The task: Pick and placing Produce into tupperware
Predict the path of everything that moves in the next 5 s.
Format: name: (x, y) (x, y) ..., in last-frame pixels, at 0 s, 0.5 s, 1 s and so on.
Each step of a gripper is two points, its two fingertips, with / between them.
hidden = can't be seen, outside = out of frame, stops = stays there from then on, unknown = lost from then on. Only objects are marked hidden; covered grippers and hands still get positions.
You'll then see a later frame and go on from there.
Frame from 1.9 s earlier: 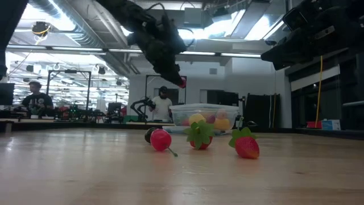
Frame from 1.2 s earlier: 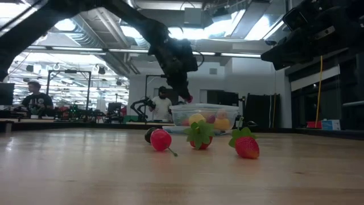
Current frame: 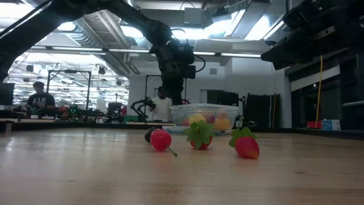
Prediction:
robot's left gripper: (181, 108)/(180, 107) (181, 108)/(181, 107) (179, 109)/(179, 108) (182, 72)/(183, 69) (184, 60)/(184, 56) (143, 54)/(141, 50) (129, 58)/(124, 53) (128, 56)/(124, 51) (129, 56)/(124, 51) (127, 59)/(123, 55) (126, 60)/(122, 57)
robot's right gripper: (262, 61)/(262, 62) (262, 61)/(262, 62) (262, 61)/(262, 62) (262, 61)/(262, 62) (267, 59)/(267, 60) (266, 55)/(266, 55) (268, 53)/(268, 54) (256, 53)/(255, 54) (258, 71)/(257, 71) (264, 94)/(263, 95) (247, 116)/(247, 116)

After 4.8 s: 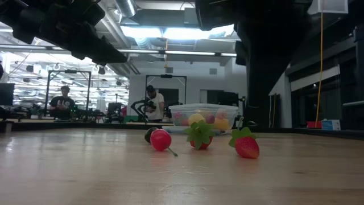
red strawberry with green leaves: (245, 145) (245, 145) (245, 145) (245, 145) (245, 145) (245, 145) (244, 145) (237, 126) (235, 77) (249, 52) (246, 59)
robot's right gripper: (255, 115)/(255, 115) (237, 116)/(237, 116) (250, 112)/(252, 119) (249, 113)/(251, 120) (245, 152)/(251, 148) (240, 170)/(247, 162) (240, 167)/(244, 163) (240, 165)/(243, 161) (227, 96)/(230, 97) (250, 62)/(255, 63) (235, 72)/(239, 77)

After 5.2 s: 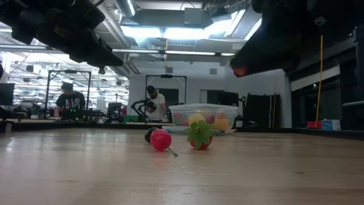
red strawberry with green leaves: (239, 65) (242, 57) (244, 49) (240, 58) (233, 71) (220, 86) (218, 93) (219, 101) (221, 109) (221, 114) (220, 114)
robot's right gripper: (233, 74)/(235, 81) (238, 60)/(234, 68) (244, 48)/(239, 54) (229, 64)/(229, 68) (232, 75)/(236, 76) (212, 94)/(216, 94) (216, 97)/(218, 97) (214, 102)/(214, 102) (213, 118)/(213, 118) (216, 119)/(217, 119) (212, 117)/(214, 117)

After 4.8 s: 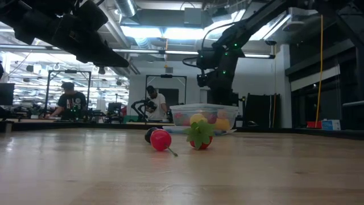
robot's left gripper: (129, 65)/(127, 63) (129, 65)/(127, 63) (128, 65)/(127, 64) (129, 61)/(128, 60) (129, 55)/(129, 55) (128, 55)/(127, 54) (149, 71)/(147, 70) (155, 76)/(148, 77) (155, 95)/(145, 98) (161, 96)/(150, 98) (159, 127)/(149, 132)
robot's right gripper: (214, 118)/(216, 119) (208, 103)/(208, 104) (205, 85)/(205, 85) (219, 72)/(219, 72) (248, 46)/(248, 46) (264, 51)/(264, 51) (265, 56)/(265, 56) (266, 57)/(266, 58) stops

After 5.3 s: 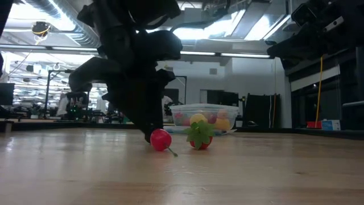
dark cherry: (152, 136) (151, 136) (147, 136) (133, 95) (117, 69) (109, 64) (105, 57) (101, 50) (110, 56) (128, 70) (165, 79)
robot's left gripper: (160, 129)/(150, 133) (158, 140)/(147, 145) (156, 141)/(148, 144) (139, 102)/(132, 102) (118, 74)/(114, 73) (116, 67)/(112, 66) (112, 57)/(107, 55) (104, 48)/(97, 45) (115, 58)/(112, 55) (130, 73)/(129, 71) (171, 80)/(171, 80)

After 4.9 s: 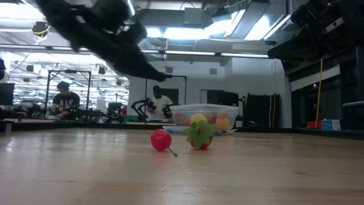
dark cherry: (161, 77) (183, 86) (199, 96) (199, 106) hidden hidden hidden hidden hidden hidden hidden
robot's left gripper: (163, 79)/(163, 79) (190, 89)/(189, 90) (203, 99)/(202, 99) (203, 112)/(201, 112) (203, 112)/(202, 113) (206, 110)/(205, 111) (203, 65)/(196, 53) (172, 65)/(168, 57) (136, 54)/(133, 48) (120, 54)/(117, 51) (116, 51)/(112, 47)
robot's right gripper: (269, 58)/(268, 58) (269, 58)/(268, 58) (269, 58)/(268, 58) (269, 58)/(268, 58) (269, 58)/(268, 58) (270, 61)/(269, 61) (270, 61)/(269, 61) (271, 46)/(271, 46) (242, 43)/(241, 43) (225, 31)/(225, 31) (225, 64)/(225, 64)

